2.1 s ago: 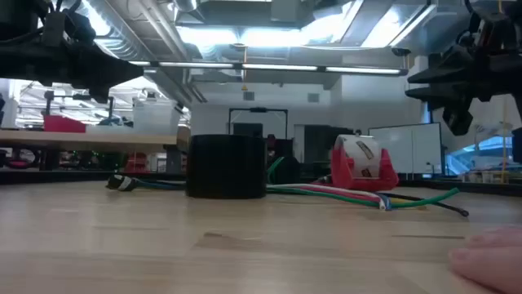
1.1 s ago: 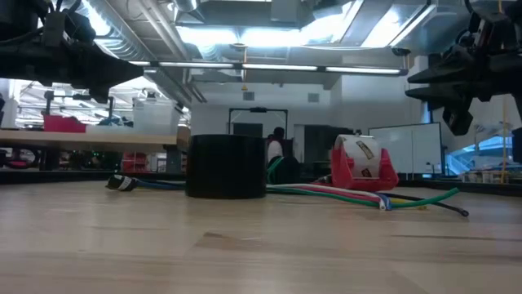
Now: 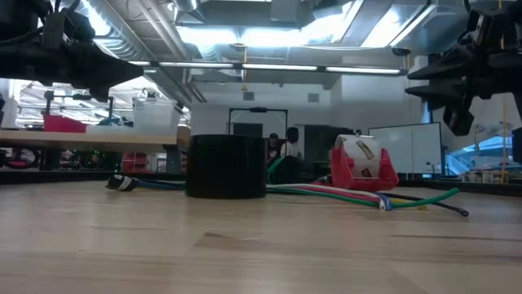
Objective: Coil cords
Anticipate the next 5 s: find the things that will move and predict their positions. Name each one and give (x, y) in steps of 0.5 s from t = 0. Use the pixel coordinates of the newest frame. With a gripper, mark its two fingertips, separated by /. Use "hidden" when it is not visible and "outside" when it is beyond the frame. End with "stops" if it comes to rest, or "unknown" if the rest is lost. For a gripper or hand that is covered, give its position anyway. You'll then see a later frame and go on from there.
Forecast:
black spool: (284, 170) (284, 170) (284, 170) (284, 170) (284, 170) (284, 170) (284, 170) (284, 170) (284, 170) (283, 170) (272, 162)
green cord: (272, 169) (272, 169) (272, 169) (272, 169) (272, 169) (272, 169) (272, 169) (271, 170) (270, 170) (269, 171) (259, 163)
robot's left gripper: (142, 73)/(142, 73) (144, 74)/(144, 74) (149, 78)/(149, 78) (149, 84)/(149, 84) (148, 89)/(148, 89) (148, 91)/(148, 91) (148, 91)/(148, 91) stops
robot's right gripper: (408, 82)/(406, 94) (396, 76)/(396, 88) (350, 87)/(355, 94) (305, 126)/(308, 127) (286, 136)/(287, 134) (282, 139)/(283, 137) (280, 149)/(280, 148) (285, 151)/(284, 150) (281, 156)/(280, 155) (280, 161)/(280, 161) (274, 156)/(274, 156)

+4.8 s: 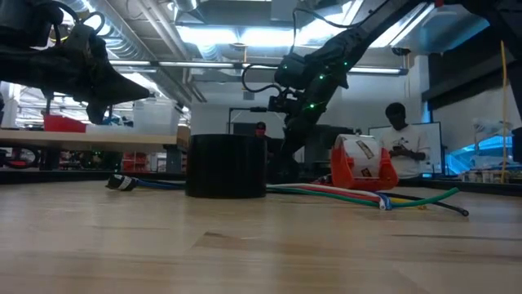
black spool: (282, 170) (258, 149) (243, 121) (236, 110) (233, 109) (235, 110) (239, 113) (243, 116) (241, 114) (238, 113) (233, 110)
green cord: (268, 171) (245, 150) (224, 122) (213, 110) (210, 110) (211, 112) (215, 116) (219, 120) (215, 120) (211, 119) (207, 116)
robot's left gripper: (147, 95)/(147, 95) (147, 95)/(147, 95) (147, 95)/(147, 95) (152, 72)/(152, 72) (162, 89)/(162, 89) (183, 106)/(183, 106) (200, 123)/(200, 123) (204, 129)/(210, 125) (195, 121)/(199, 121) (192, 128)/(197, 128) (196, 128)/(197, 127)
robot's right gripper: (280, 161)/(280, 160) (256, 129)/(257, 129) (240, 97)/(240, 97) (237, 97)/(237, 97) (237, 98)/(237, 98) (240, 101)/(240, 101) (239, 100)/(239, 100) (245, 106)/(245, 106) (247, 106)/(247, 106) (241, 102)/(241, 102) (237, 99)/(237, 100)

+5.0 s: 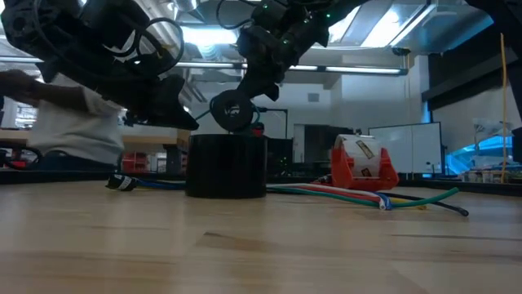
black spool: (233, 110) (235, 113) (236, 117) (239, 121) (229, 111) (226, 108) (234, 114) (228, 108) (230, 105) (232, 105) (238, 107)
green cord: (207, 116) (211, 114) (214, 112) (219, 111) (229, 99) (211, 119) (203, 127) (210, 91) (208, 91) (199, 103) (189, 117)
robot's left gripper: (196, 128)/(197, 127) (196, 115)/(196, 115) (219, 95)/(219, 95) (210, 109)/(210, 109) (223, 77)/(223, 77) (198, 113)/(198, 113) (151, 110)/(151, 110) (175, 43)/(175, 43) (189, 23)/(189, 23) (150, 106)/(150, 106) (97, 127)/(97, 127)
robot's right gripper: (237, 99)/(237, 100) (240, 102)/(240, 102) (238, 104)/(238, 104) (245, 110)/(245, 110) (240, 105)/(240, 105) (235, 100)/(235, 100) (240, 106)/(240, 106) (235, 98)/(235, 98) (246, 103)/(246, 103) (240, 98)/(240, 98) (241, 99)/(241, 99)

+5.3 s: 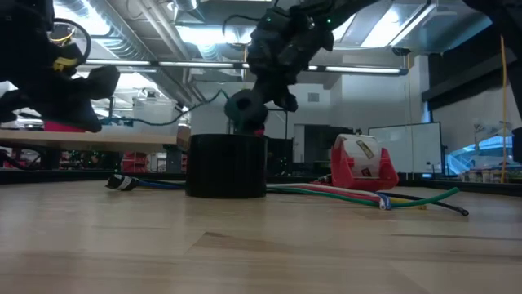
black spool: (245, 109) (267, 127) (264, 139) (248, 142) (239, 123) (236, 105) (234, 86) (237, 86) (245, 97) (251, 104) (253, 105)
green cord: (192, 110) (214, 110) (235, 93) (239, 91) (239, 90) (223, 98) (206, 105) (199, 110) (197, 113) (206, 124) (232, 147)
robot's left gripper: (100, 128)/(100, 128) (131, 93)/(131, 93) (158, 19)/(158, 19) outside outside outside (97, 97)/(97, 97) (67, 138)/(67, 138) (70, 130)/(70, 130) (82, 125)/(85, 124) (121, 96)/(130, 87)
robot's right gripper: (253, 107)/(253, 107) (266, 121)/(266, 121) (271, 131)/(271, 131) (251, 127)/(251, 127) (247, 116)/(247, 116) (238, 96)/(238, 96) (239, 83)/(239, 83) (246, 78)/(246, 78) (248, 78)/(248, 78) (258, 101)/(258, 101) (258, 100)/(259, 100)

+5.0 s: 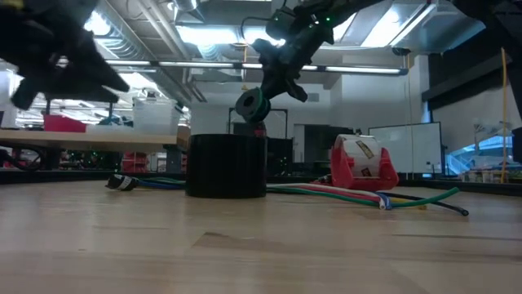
black spool: (253, 105) (232, 96) (222, 87) (214, 81) (214, 82) (214, 82) (212, 78) (209, 75) (211, 78) (226, 84) (256, 44)
green cord: (232, 147) (228, 140) (222, 135) (219, 131) (219, 131) (219, 131) (216, 130) (210, 127) (210, 127) (215, 125) (235, 113)
robot's left gripper: (121, 96)/(130, 87) (191, 80)/(201, 77) (209, 65)/(220, 61) (219, 56)/(228, 51) (214, 60)/(224, 56) (215, 68)/(224, 63) (220, 65)/(221, 65) (223, 57)/(223, 57) (219, 55)/(220, 55) (186, 62)/(186, 62) (127, 72)/(127, 72)
robot's right gripper: (258, 100)/(259, 100) (238, 88)/(238, 88) (230, 79)/(230, 79) (225, 74)/(225, 74) (224, 73)/(224, 73) (221, 70)/(221, 70) (219, 68)/(220, 68) (219, 66)/(219, 66) (221, 68)/(221, 69) (232, 81)/(232, 81) (261, 31)/(261, 31)

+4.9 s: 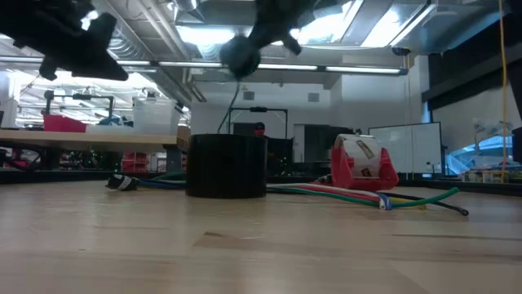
black spool: (240, 56) (317, 3) (333, 51) (307, 39) (299, 32) (301, 31) (302, 33) (301, 39) stops
green cord: (222, 121) (286, 85) (309, 113) (272, 98) (264, 91) (265, 90) (268, 92) (273, 96) (274, 98) (281, 99) (285, 100)
robot's left gripper: (129, 75)/(129, 75) (126, 70)/(126, 70) (132, 70)/(132, 70) (164, 62)/(166, 60) (211, 71)/(218, 65) (253, 69)/(256, 67) (254, 74)/(258, 73) (256, 59)/(258, 55) (257, 64)/(260, 60) (271, 67)/(274, 64) (272, 68)/(272, 68)
robot's right gripper: (250, 47)/(250, 47) outside (338, 53)/(338, 53) (311, 44)/(311, 44) (305, 41)/(305, 41) (305, 40)/(305, 40) (306, 42)/(306, 42) (304, 50)/(304, 51) stops

